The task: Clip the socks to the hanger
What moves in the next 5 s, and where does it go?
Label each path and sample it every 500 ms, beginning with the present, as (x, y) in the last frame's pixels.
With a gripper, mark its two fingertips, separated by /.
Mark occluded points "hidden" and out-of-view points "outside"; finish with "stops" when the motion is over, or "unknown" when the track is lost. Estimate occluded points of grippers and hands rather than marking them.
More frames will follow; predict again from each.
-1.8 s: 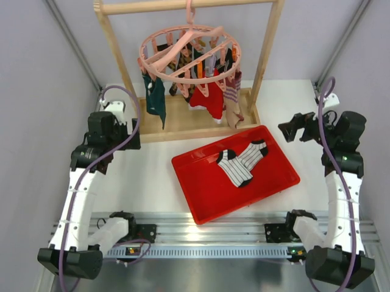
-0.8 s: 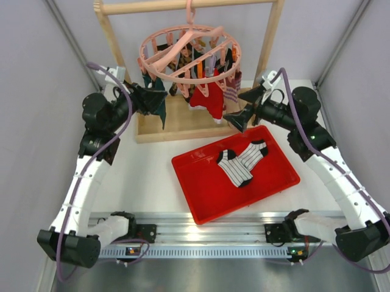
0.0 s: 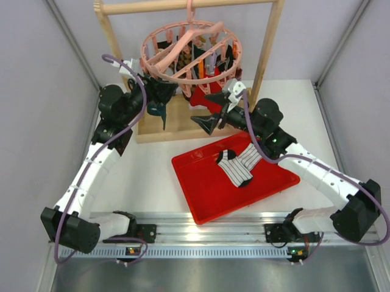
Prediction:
robot's left gripper: (169, 82)/(177, 83) (168, 84)/(177, 85) (165, 88)/(172, 90) (171, 93)/(177, 93) (173, 88)/(179, 88) (177, 87)/(182, 86) (178, 82)/(181, 82) (178, 80)/(178, 80) (179, 84)/(179, 84) (182, 86)/(182, 86) (176, 90)/(185, 91)
robot's right gripper: (191, 116)/(203, 97) (189, 111)/(202, 93) (193, 107)/(202, 95) (192, 110)/(202, 94) (189, 112)/(199, 96) (187, 111)/(194, 99) (184, 107)/(191, 96) (181, 99)/(188, 90) (184, 95)/(191, 86) (184, 94)/(187, 90) (185, 90)/(187, 88)

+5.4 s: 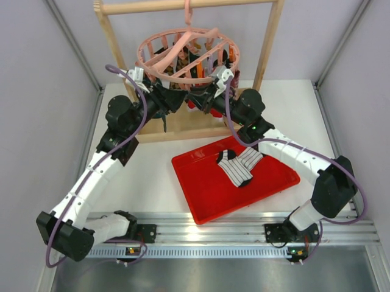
robot's left gripper: (178, 91)/(187, 91) (177, 82)/(185, 81) (178, 83)/(187, 83) (175, 86)/(185, 87) (177, 85)/(187, 86) (183, 83)/(187, 83) stops
robot's right gripper: (184, 91)/(186, 89) (183, 92)/(185, 90) (183, 92)/(185, 90) (182, 93)/(183, 91) (181, 93)/(183, 92) (181, 92)/(183, 91) (193, 112)/(200, 101) (231, 146)/(244, 132) (229, 160)/(232, 154) (224, 163)/(226, 158) (223, 160)/(223, 160)

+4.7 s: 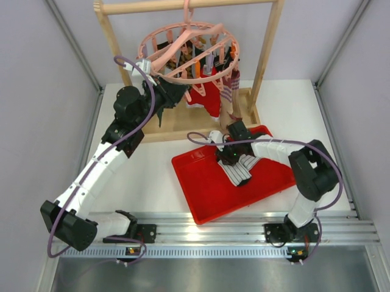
white striped sock with black toe: (234, 169) (230, 168) (226, 158) (207, 137) (195, 126) (191, 126) (189, 125) (187, 123) (187, 122) (194, 114) (189, 113)
robot's left gripper: (184, 85)/(186, 85) (184, 86)/(186, 85) (185, 86)/(186, 86) (187, 88)/(189, 88) (189, 89)/(190, 89) (190, 90)/(191, 90) (191, 90)/(192, 90) (190, 90)/(193, 90) (184, 95)/(194, 94) (170, 91)/(180, 89) (167, 90)/(178, 88)
robot's right gripper: (223, 163)/(225, 159) (221, 158)/(222, 157) (223, 147)/(223, 146) (212, 112)/(212, 112) (199, 112)/(199, 112) (196, 112)/(196, 112) (194, 110)/(194, 110) (192, 109)/(192, 109) (192, 109)/(193, 109) (196, 121)/(203, 112) (217, 107)/(225, 99)

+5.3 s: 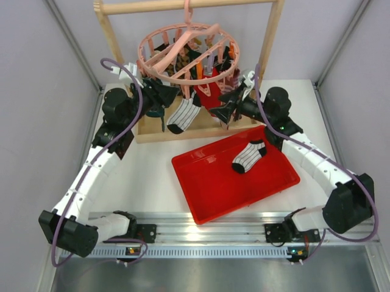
white striped sock with black toe: (184, 114) (186, 112) (185, 112) (181, 111) (177, 112) (175, 110) (176, 106) (176, 108) (176, 112) stops
robot's left gripper: (168, 90)/(178, 88) (169, 90)/(179, 88) (169, 91)/(179, 89) (160, 95)/(171, 95) (177, 101)/(189, 104) (182, 92)/(195, 92) (185, 89)/(198, 88) (189, 85)/(200, 84) (191, 85)/(199, 85) stops
robot's right gripper: (209, 108)/(217, 98) (200, 100)/(207, 87) (196, 97)/(200, 90) (193, 95)/(194, 93) (191, 95)/(192, 93) (191, 95)/(192, 93) (190, 94)/(191, 93) (190, 94)/(191, 92) (190, 94)/(192, 92) (191, 94)/(192, 92) (193, 107)/(198, 98)

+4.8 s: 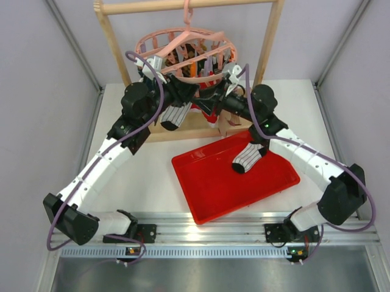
white striped sock with black toe: (250, 156) (250, 156) (250, 156) (250, 156) (250, 156) (250, 156) (250, 156) (250, 156) (249, 156) (247, 162) (229, 132)
robot's right gripper: (190, 99)/(194, 93) (192, 106)/(197, 97) (191, 96)/(192, 94) (192, 95)/(194, 93) (194, 93)/(195, 91) (195, 114)/(203, 99) (236, 136)/(247, 132) (254, 143)/(263, 143) (252, 145)/(261, 145) (251, 149)/(251, 149) (227, 123)/(228, 123)

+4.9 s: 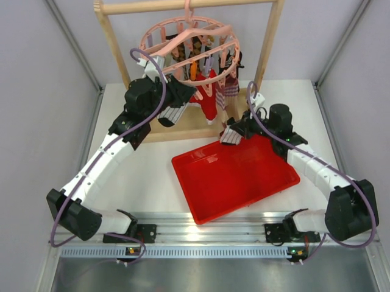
white striped sock with black toe: (232, 133) (212, 131) (206, 125) (205, 123) (203, 124) (204, 122) (205, 120) (202, 122) (205, 114) stops
robot's right gripper: (231, 126)/(231, 126) (210, 121)/(211, 120) (205, 112)/(206, 112) (205, 111)/(205, 110) (203, 110)/(203, 109) (203, 108)/(203, 108) (205, 106)/(205, 105) (201, 108)/(201, 108) (204, 100)/(205, 99) (206, 100)/(206, 100) (206, 103)/(206, 102)

